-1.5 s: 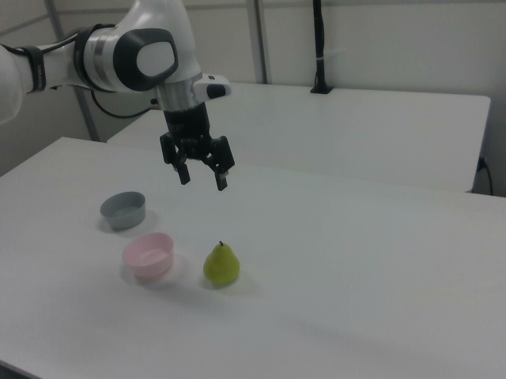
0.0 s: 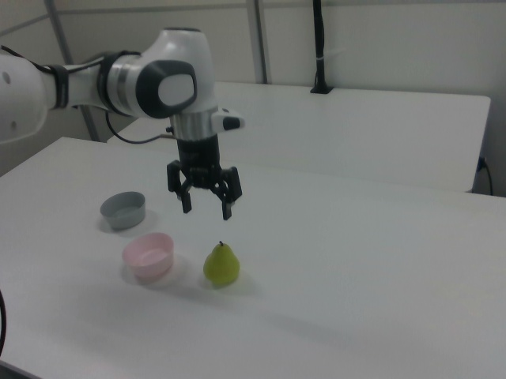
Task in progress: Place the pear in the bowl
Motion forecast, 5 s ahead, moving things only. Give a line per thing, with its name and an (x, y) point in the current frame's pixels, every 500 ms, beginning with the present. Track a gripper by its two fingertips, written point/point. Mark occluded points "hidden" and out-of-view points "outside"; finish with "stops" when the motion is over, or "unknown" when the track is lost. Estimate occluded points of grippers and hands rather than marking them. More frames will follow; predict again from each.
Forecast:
green pear: (221, 265) (221, 265) (220, 265) (214, 252) (203, 229) (193, 205) (154, 196) (137, 205) (141, 227) (145, 244) (146, 251)
gripper: (227, 219)/(190, 213) (233, 247)/(196, 242) (236, 268)/(200, 265) (235, 269)/(205, 267) (230, 237)/(199, 235) (213, 211)/(181, 210) (162, 197)/(131, 199) (154, 209)/(123, 210) (158, 238)/(128, 239) (160, 246)/(130, 247) (163, 243)/(128, 244)

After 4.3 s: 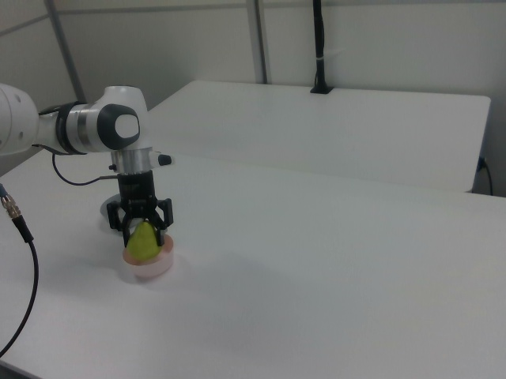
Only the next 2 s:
green pear: (144, 242) (146, 249) stops
gripper: (160, 245)/(130, 246) (163, 244)/(128, 245) (164, 229)/(128, 231) (173, 186)/(136, 186) (202, 185)/(168, 178)

